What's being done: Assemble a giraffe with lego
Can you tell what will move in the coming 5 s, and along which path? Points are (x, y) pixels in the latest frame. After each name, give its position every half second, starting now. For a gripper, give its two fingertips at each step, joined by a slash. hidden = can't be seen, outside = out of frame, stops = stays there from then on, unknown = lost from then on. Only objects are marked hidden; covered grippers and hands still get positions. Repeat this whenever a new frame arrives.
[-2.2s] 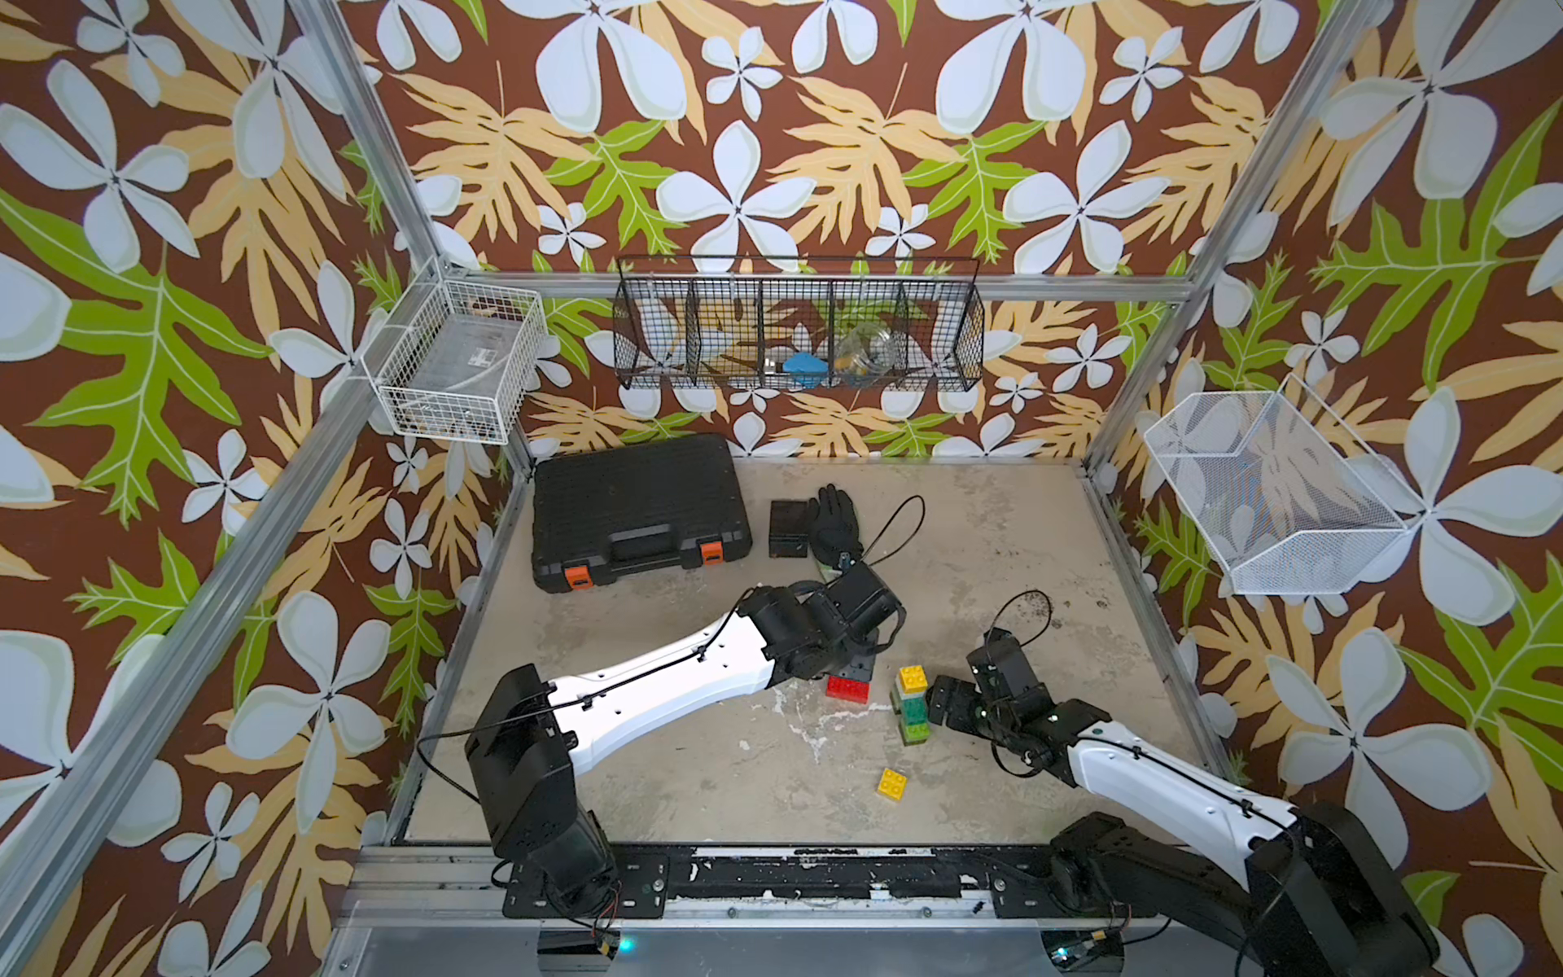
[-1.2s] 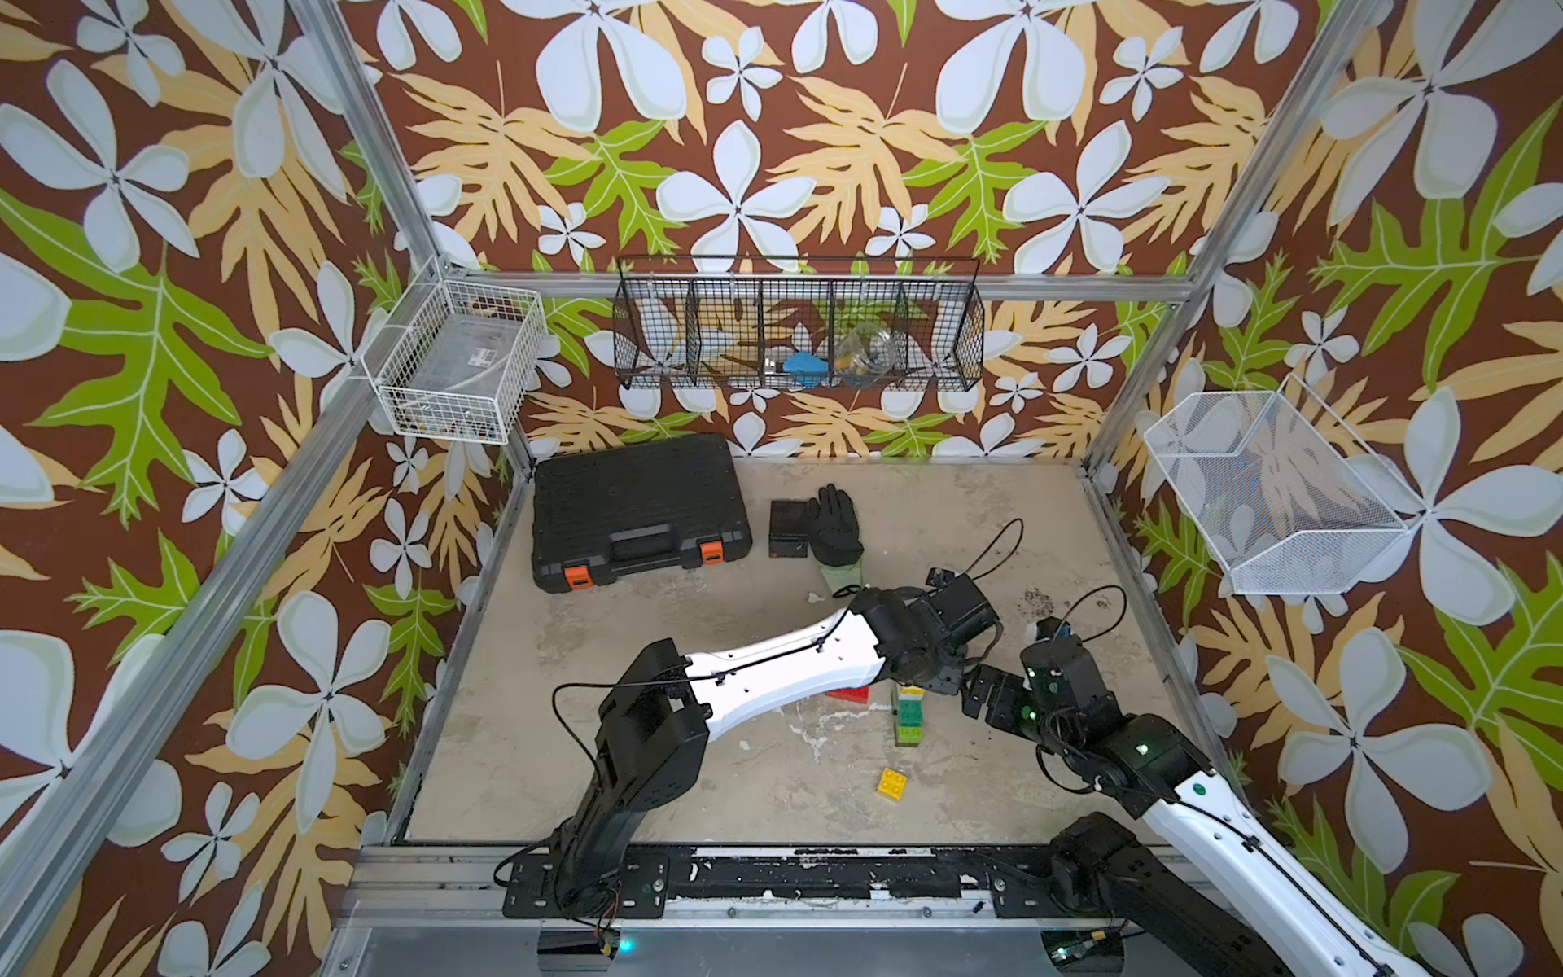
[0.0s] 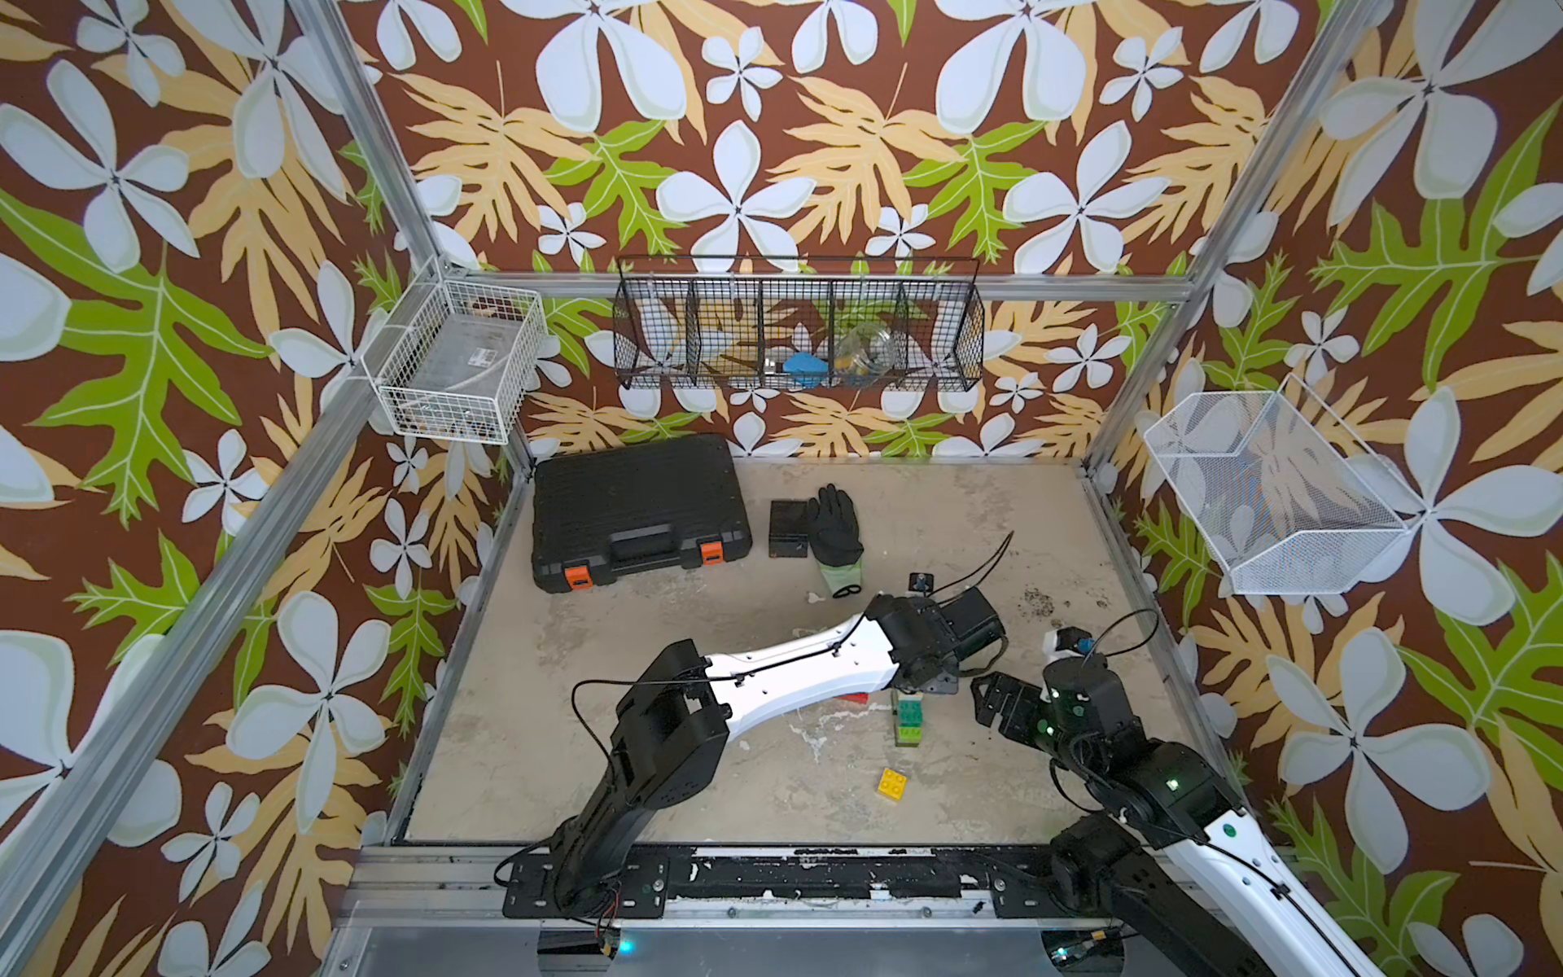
robot's left gripper: (909, 670)/(932, 673) (906, 674)/(930, 676) (908, 668)/(931, 668) (902, 669)/(926, 669) (901, 670)/(925, 669) (901, 672)/(925, 671) (905, 677)/(928, 677) (904, 674)/(928, 674) (893, 672)/(941, 673) (825, 637)/(883, 634) (763, 649)/(815, 649)
robot's right gripper: (973, 683)/(1031, 705) (975, 680)/(1032, 702) (977, 674)/(1036, 692) (978, 673)/(1037, 690) (978, 674)/(1037, 690) (980, 674)/(1038, 690) (982, 673)/(1039, 691) (983, 673)/(1039, 690) (985, 671)/(1042, 688) (976, 679)/(1035, 696) (908, 683)/(967, 686)

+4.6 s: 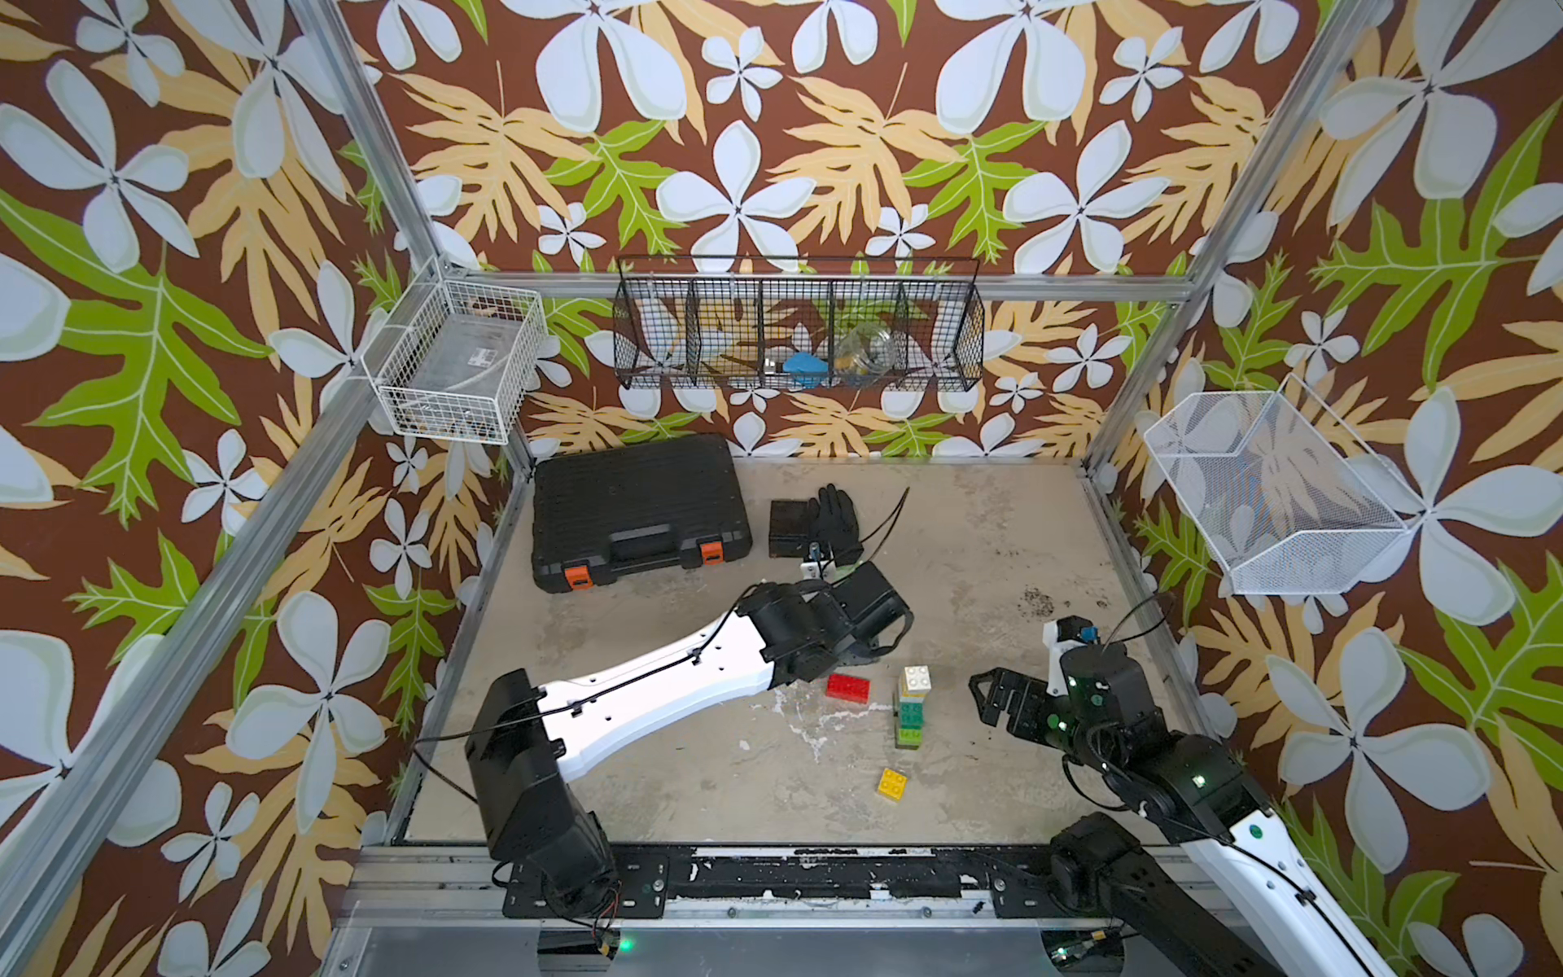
green and yellow lego stack: (911, 713) (911, 713) (911, 713) (911, 713) (911, 713) (911, 713) (911, 713) (910, 713) (907, 708) (904, 704) (890, 690)
robot's left gripper: (807, 636)/(862, 632) (759, 654)/(811, 655) (752, 655)/(802, 659) (748, 655)/(798, 658) (744, 652)/(794, 655) stops
robot's right gripper: (971, 681)/(1030, 699) (895, 691)/(954, 691) (888, 685)/(943, 687) (895, 677)/(940, 680) (896, 676)/(930, 678) (906, 671)/(926, 672) (903, 659)/(925, 662) (904, 668)/(925, 673) (902, 669)/(923, 674) (901, 670)/(922, 675) (877, 655)/(898, 655)

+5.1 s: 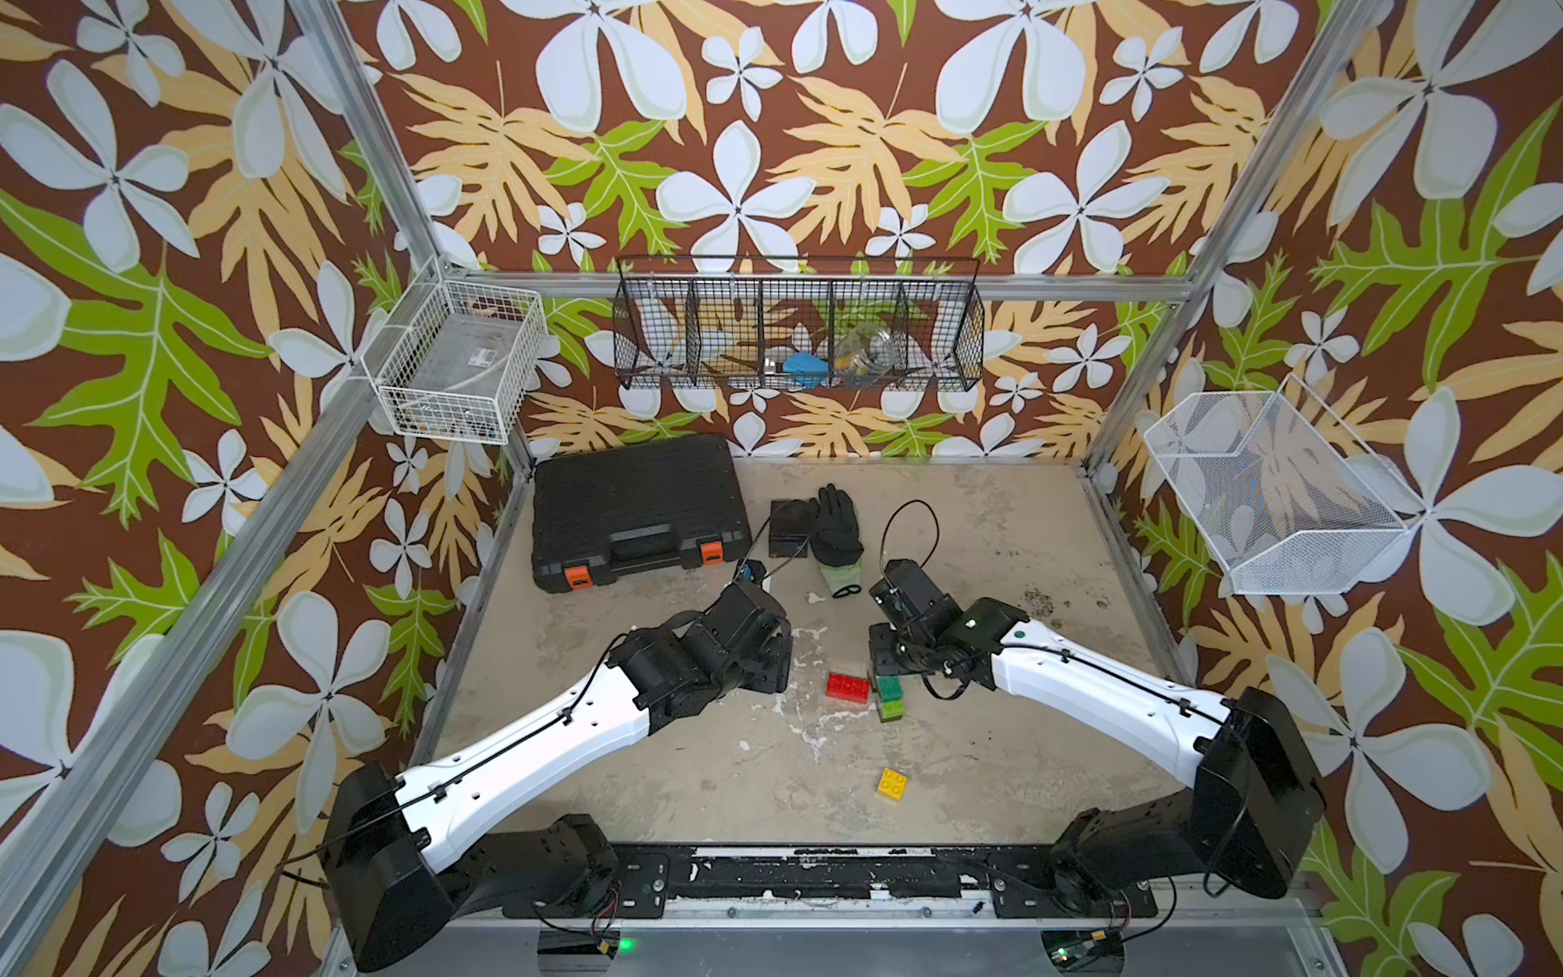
robot's right gripper: (875, 656)/(896, 655) (876, 683)/(898, 670) (867, 676)/(921, 651) (883, 756)/(951, 771) (863, 770)/(925, 796) (874, 783)/(910, 799) (882, 783)/(912, 796) (890, 783)/(912, 789) (842, 774)/(865, 769) (910, 672)/(933, 664) (904, 655)/(923, 643)

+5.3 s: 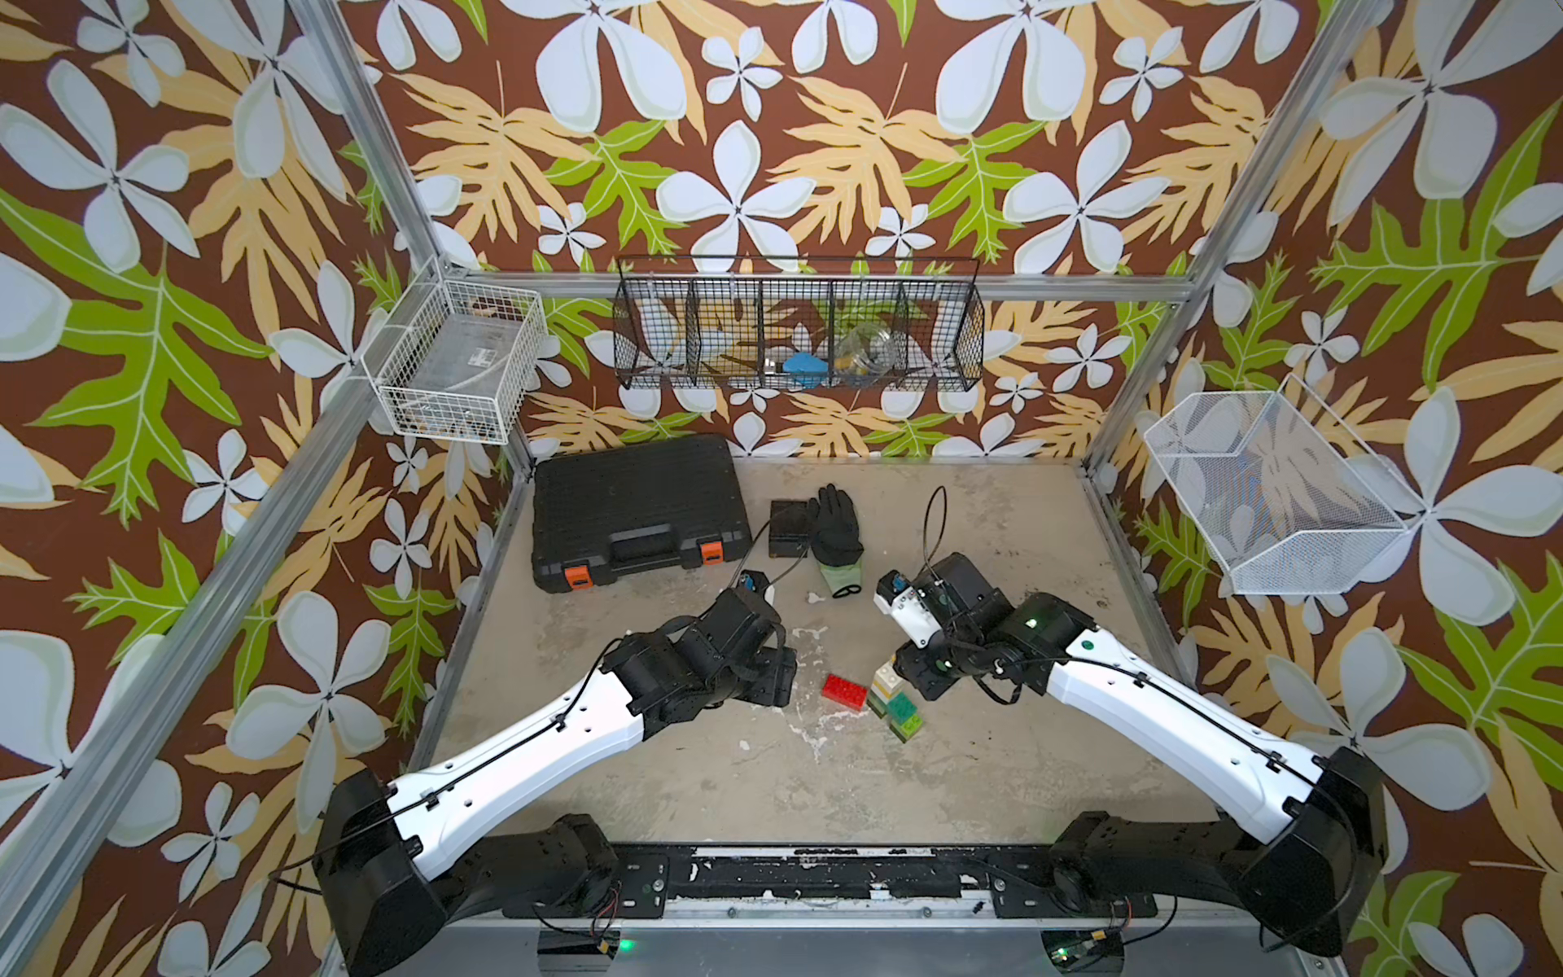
red lego brick: (843, 691) (843, 691) (843, 691) (843, 691) hidden hidden hidden hidden (869, 640) hidden hidden
yellow lego brick: hidden (911, 657) (928, 662) (947, 667) (955, 665) stops
robot's left gripper: (743, 658)/(794, 669) (743, 667)/(797, 680) (776, 680)/(836, 701) (795, 686)/(852, 712) (808, 685)/(863, 714) (818, 684)/(867, 709) (825, 684)/(861, 703) (810, 648)/(848, 671) (852, 637)/(886, 670) (866, 640)/(897, 675) (867, 639)/(897, 674)
robot's right gripper: (897, 670)/(913, 656) (899, 665)/(916, 652) (921, 678)/(940, 670) (938, 669)/(957, 665) (948, 662)/(967, 659) stops

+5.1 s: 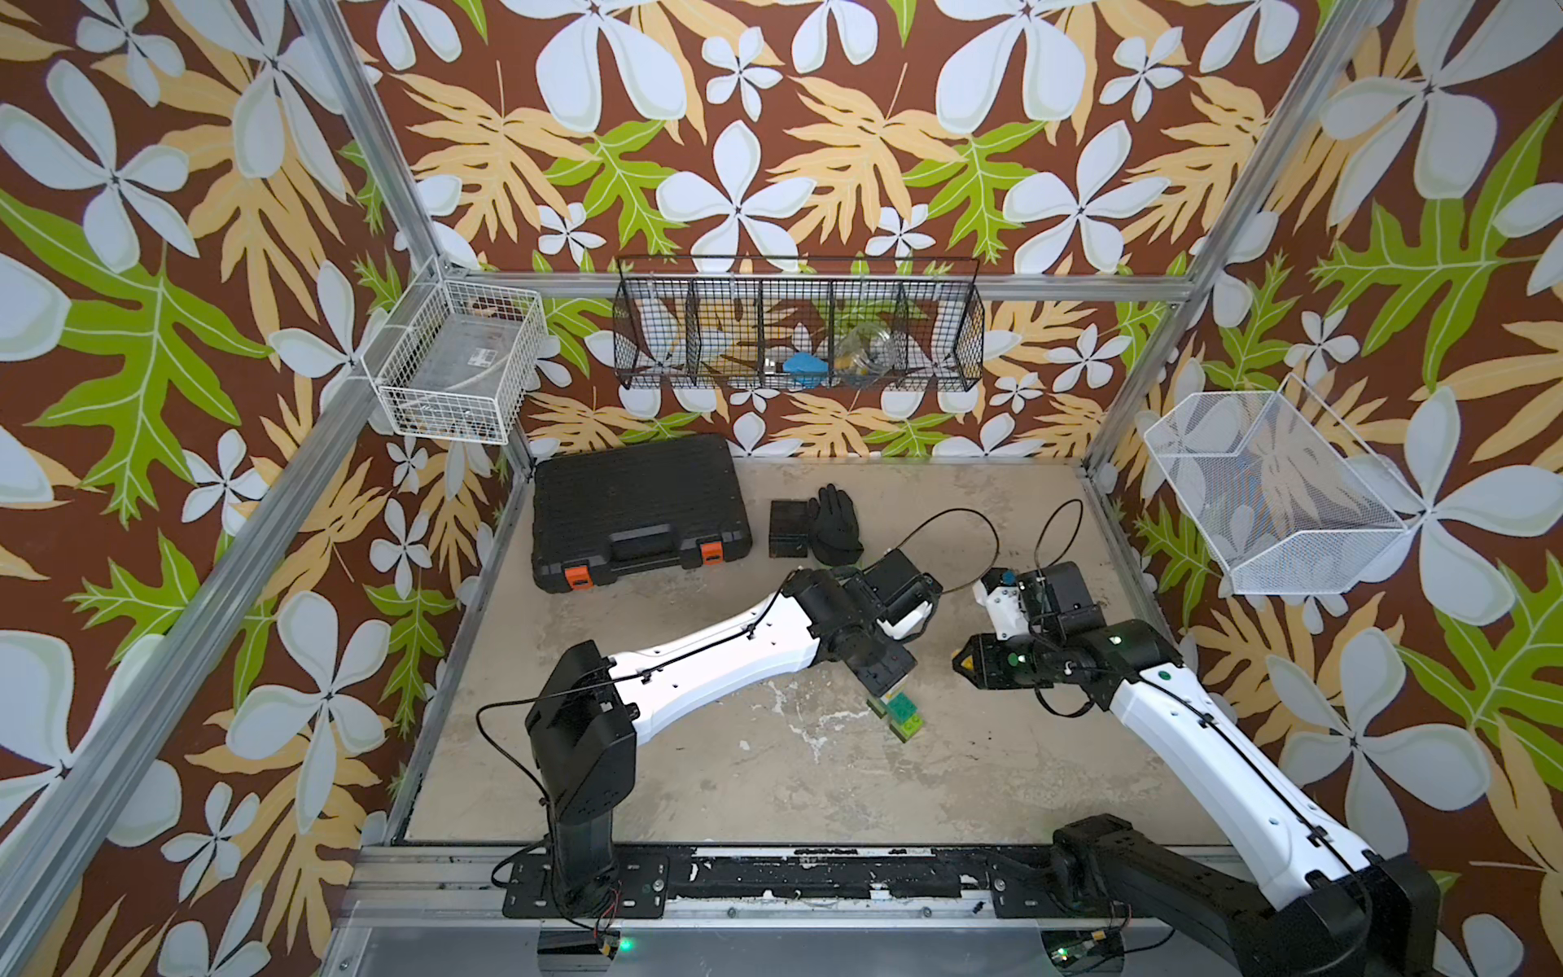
yellow lego brick: (965, 662) (965, 660) (967, 657) (976, 642) (981, 637) (973, 627) (937, 616) (911, 625) hidden hidden hidden
robot's left gripper: (867, 641)/(897, 675) (872, 646)/(902, 681) (871, 650)/(901, 684) (871, 656)/(902, 688) (849, 662)/(886, 700) (832, 662)/(877, 708) (766, 658)/(823, 681) (771, 637)/(823, 672) (784, 655)/(828, 704) stops
robot's right gripper: (955, 664)/(974, 664) (955, 663)/(974, 663) (957, 661)/(976, 660) (966, 644)/(986, 642) (973, 636)/(993, 634) (970, 628)/(990, 626) (916, 613)/(934, 604) (900, 643)/(916, 632) (896, 655)/(913, 644) stops

